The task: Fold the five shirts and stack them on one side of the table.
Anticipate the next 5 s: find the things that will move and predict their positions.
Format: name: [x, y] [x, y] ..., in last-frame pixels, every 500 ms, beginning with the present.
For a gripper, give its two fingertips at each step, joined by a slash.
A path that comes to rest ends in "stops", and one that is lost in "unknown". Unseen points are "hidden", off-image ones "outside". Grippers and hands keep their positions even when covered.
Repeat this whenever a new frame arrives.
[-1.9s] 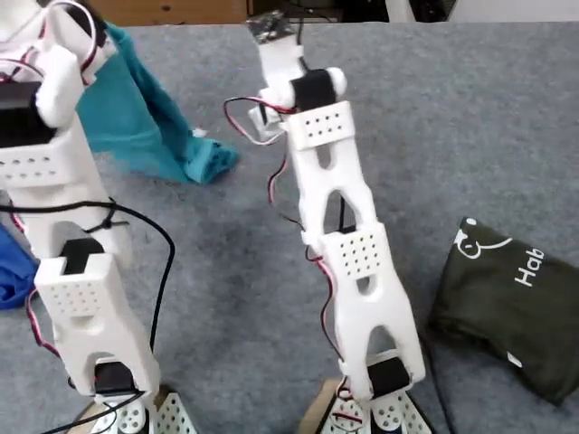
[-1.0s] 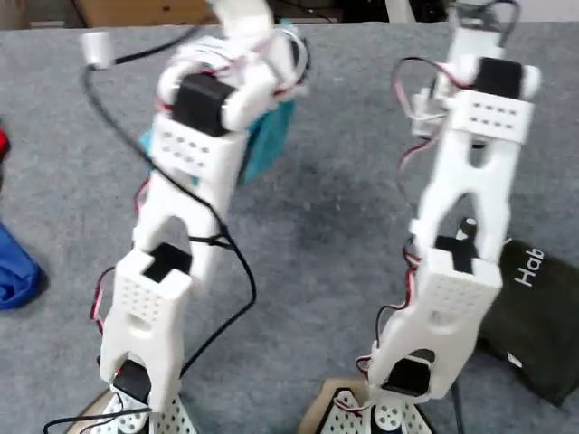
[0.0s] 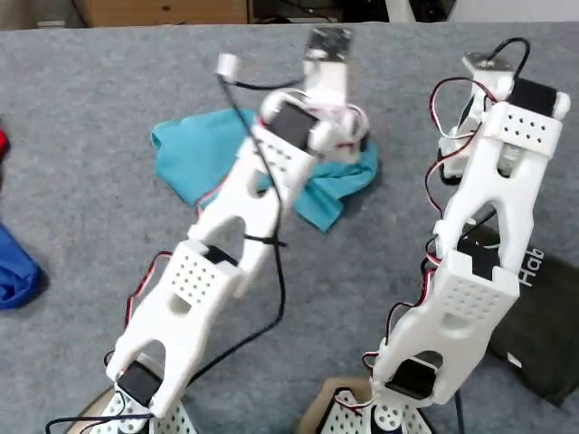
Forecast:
teal T-shirt: [261, 161] [261, 161] [261, 161] [261, 161] [261, 161] [261, 161] [261, 161] [261, 161] [261, 160] [267, 154] [319, 189]
left gripper: [335, 145]/[364, 147] [241, 125]/[265, 127] [192, 128]/[215, 128] [140, 173]/[162, 170] [99, 220]/[121, 215] [105, 233]/[126, 227] [105, 233]/[126, 227] [105, 233]/[126, 227] [109, 235]/[130, 228] [119, 233]/[140, 228] [136, 237]/[159, 236]
right gripper: [449, 177]/[467, 177] [433, 180]/[451, 177] [412, 205]/[430, 197] [370, 224]/[388, 212] [318, 233]/[336, 216] [313, 238]/[333, 216] [312, 222]/[330, 203] [318, 219]/[330, 206] [331, 210]/[339, 202] [354, 147]/[362, 140] [406, 97]/[418, 83]

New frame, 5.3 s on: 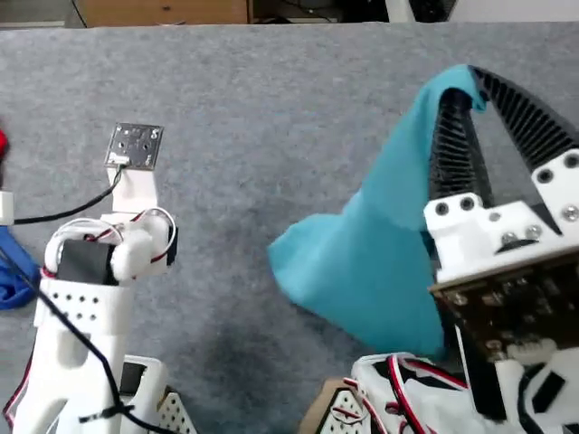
teal T-shirt: [385, 246] [347, 232] [310, 218] [308, 217] [313, 221] [316, 222] [285, 207] [266, 198] [264, 198] stops
left gripper: [142, 250]/[166, 251] [121, 254]/[146, 253] [101, 259]/[125, 255] [132, 260]/[156, 261] [227, 257]/[251, 261] [268, 261]/[279, 265] [218, 207]/[226, 210] [181, 175]/[196, 177] [200, 197]/[220, 204] [224, 219]/[240, 228] [207, 212]/[223, 215]
right gripper: [455, 90]/[472, 69] [372, 81]/[385, 66] [289, 72]/[298, 63] [331, 70]/[339, 65] [369, 102]/[377, 98] [389, 115]/[396, 112] [391, 116]/[399, 112] [390, 116]/[398, 113] [387, 118]/[394, 114] stops

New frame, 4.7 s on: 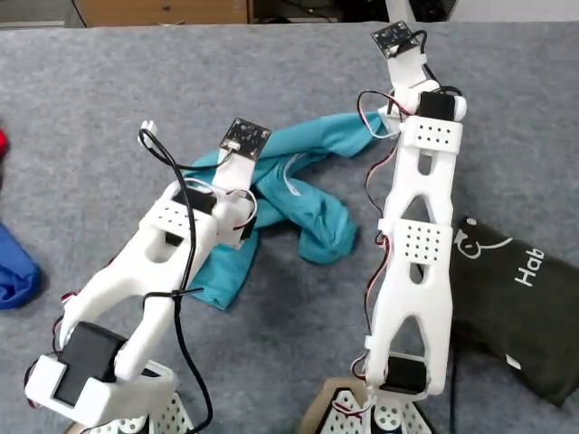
teal T-shirt: [264, 198] [259, 198] [255, 199] [250, 199] [250, 199] [250, 199] [250, 199] [250, 199] [250, 199] [250, 199] [253, 179]
left gripper: [228, 223]/[242, 230] [192, 204]/[210, 205] [157, 185]/[178, 181] [121, 165]/[146, 156] [170, 190]/[195, 183] [185, 203]/[208, 199] [185, 206]/[205, 204] [182, 204]/[201, 204] [185, 203]/[198, 203] [188, 197]/[195, 197] [169, 139]/[177, 139]
right gripper: [385, 118]/[392, 115] [383, 119]/[390, 115] [381, 119]/[389, 115] [380, 119]/[387, 116] [379, 119]/[386, 116] [378, 119]/[385, 116] [378, 119]/[385, 116] [378, 119]/[385, 116] [378, 119]/[385, 116] [378, 119]/[385, 116] [389, 92]/[398, 88]

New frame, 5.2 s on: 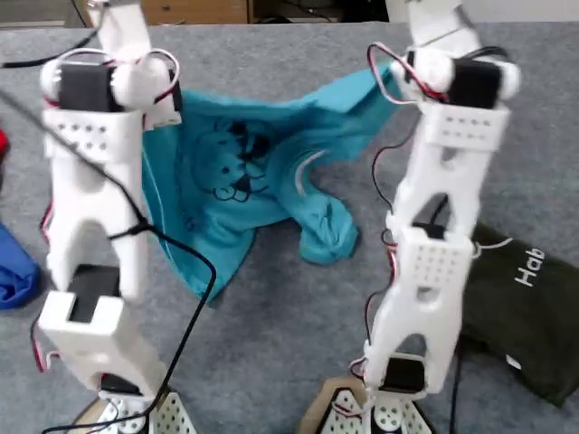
teal T-shirt: [255, 167] [305, 196] [318, 227] [279, 235] [254, 203] [249, 183] [250, 203] [251, 224] [252, 234] stops
left gripper: [157, 108]/[166, 108] [92, 137]/[103, 136] [58, 169]/[69, 166] [82, 160]/[92, 157] [104, 105]/[113, 103] [99, 96]/[107, 94] [105, 146]/[114, 146] [112, 197]/[120, 197] [115, 227]/[123, 228] [113, 241]/[121, 242] [111, 251]/[118, 253]
right gripper: [397, 74]/[406, 70] [501, 100]/[514, 92] [533, 97]/[551, 83] [421, 67]/[438, 52] [323, 47]/[332, 40] [330, 32]/[338, 26] [336, 118]/[344, 111] [343, 203]/[350, 196] [350, 278]/[355, 270] [350, 299]/[354, 291] [348, 308]/[351, 299]

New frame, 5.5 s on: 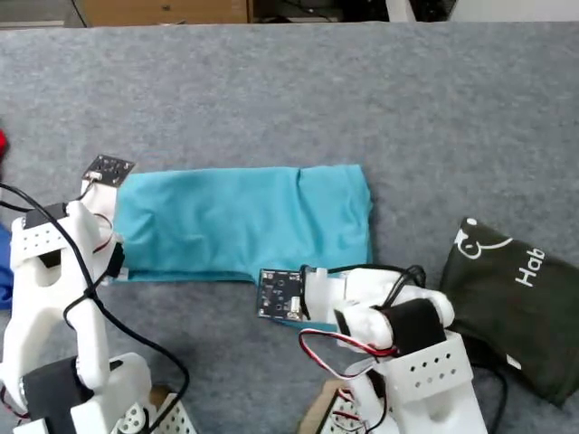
left gripper: [108, 261]/[115, 264] [110, 264]/[117, 267] [110, 265]/[121, 269] [91, 254]/[111, 259] [83, 227]/[103, 231] [102, 205]/[123, 205] [108, 190]/[126, 187] [108, 183]/[126, 179] [100, 205]/[120, 203] [101, 252]/[120, 253] [108, 271]/[123, 271]
right gripper: [346, 316]/[347, 307] [346, 324]/[347, 313] [347, 331]/[348, 304] [348, 319]/[350, 253] [337, 257]/[349, 211] [322, 190]/[341, 168] [329, 179]/[346, 164] [346, 167]/[360, 155] [353, 166]/[369, 153] [355, 187]/[371, 174] [346, 217]/[362, 202]

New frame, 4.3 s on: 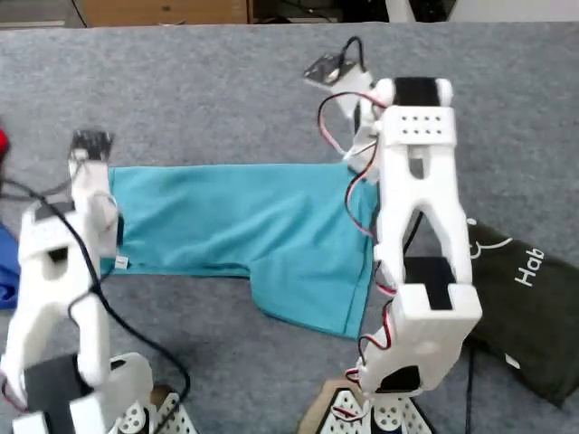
left gripper: [98, 242]/[119, 244] [107, 266]/[122, 266] [108, 272]/[122, 272] [107, 275]/[121, 275] [107, 278]/[119, 278] [110, 284]/[121, 284] stops
right gripper: [359, 174]/[375, 161] [348, 208]/[364, 193] [346, 225]/[362, 210] [346, 238]/[362, 223] [346, 251]/[363, 236] [364, 263]/[381, 249] [343, 282]/[361, 266] [354, 300]/[370, 284] [354, 310]/[370, 293] [340, 314]/[357, 296] [332, 321]/[348, 303]

